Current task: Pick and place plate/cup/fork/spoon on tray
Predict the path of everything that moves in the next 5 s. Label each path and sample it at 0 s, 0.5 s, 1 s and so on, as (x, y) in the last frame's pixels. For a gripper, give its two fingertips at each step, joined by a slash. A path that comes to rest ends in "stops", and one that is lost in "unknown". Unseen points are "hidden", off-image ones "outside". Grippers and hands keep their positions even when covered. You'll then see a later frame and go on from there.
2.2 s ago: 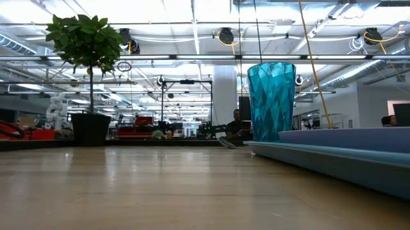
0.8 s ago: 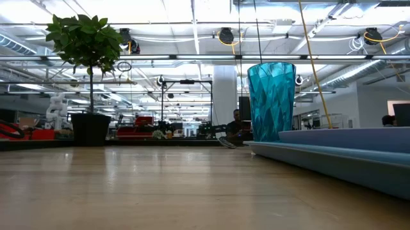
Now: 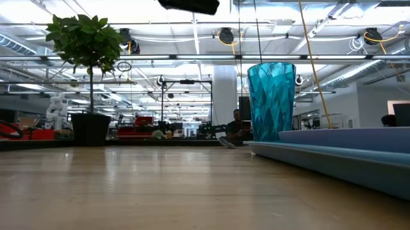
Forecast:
robot's left gripper: (218, 10)/(220, 5) (200, 62)/(201, 64) (180, 84)/(181, 88) (168, 91)/(168, 94) (168, 90)/(168, 95) (176, 87)/(176, 91) (184, 82)/(184, 86) (183, 82)/(184, 86) (183, 82)/(184, 86) (184, 82)/(185, 85) (186, 79)/(187, 83)
robot's right gripper: outside (321, 34)/(321, 34) (264, 55)/(264, 55) (245, 97)/(245, 97) (236, 116)/(238, 117) (239, 124)/(242, 125) (239, 135)/(242, 135) (238, 142)/(241, 142) (240, 134)/(243, 133) (246, 140)/(249, 138) (246, 146)/(248, 145)

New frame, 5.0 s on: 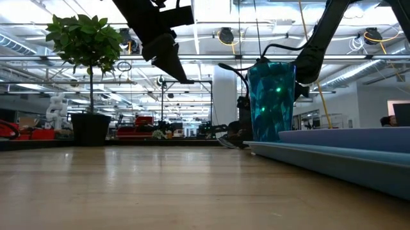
grey plastic fork: (248, 144) (251, 132) (265, 96) (286, 60) (300, 39) hidden hidden hidden hidden hidden hidden
robot's left gripper: (186, 79)/(187, 83) (186, 79)/(187, 82) (187, 77)/(188, 80) (203, 54)/(206, 54) (205, 48)/(208, 45) (209, 23)/(215, 11) outside outside outside outside outside
robot's right gripper: (246, 146)/(248, 145) (248, 135)/(248, 135) (255, 88)/(255, 88) (275, 56)/(275, 56) (289, 28)/(289, 28) outside outside outside outside outside outside

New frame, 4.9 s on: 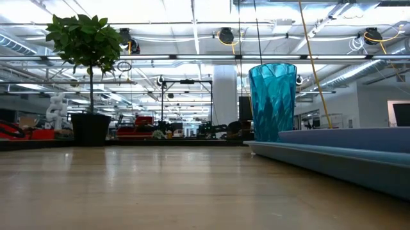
robot's left gripper: outside outside outside outside outside (193, 70)/(197, 73) (181, 83)/(184, 86) (162, 52)/(163, 48) (156, 51)/(158, 47) (150, 26)/(151, 18) (140, 5)/outside
robot's right gripper: outside outside outside outside outside (381, 1)/(381, 1) (362, 25)/(362, 25) (345, 41)/(345, 41) (337, 48)/(337, 48) (327, 49)/(327, 49) (319, 57)/(319, 57)

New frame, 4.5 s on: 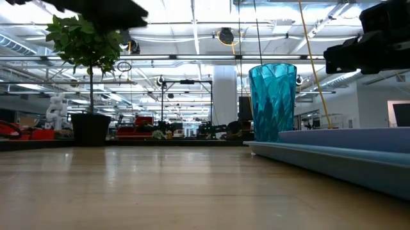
robot's left gripper: (150, 26)/(151, 18) (140, 5)/outside (139, 5)/outside (132, 38)/(130, 32) (113, 51)/(112, 51) (111, 68)/(110, 67) (105, 52)/(105, 52) (94, 47)/(93, 46) (92, 49)/(91, 49) (88, 47)/(87, 47) (94, 53)/(93, 53)
robot's right gripper: (327, 49)/(327, 49) (319, 57)/(319, 57) (320, 54)/(320, 54) (323, 60)/(323, 60) stops

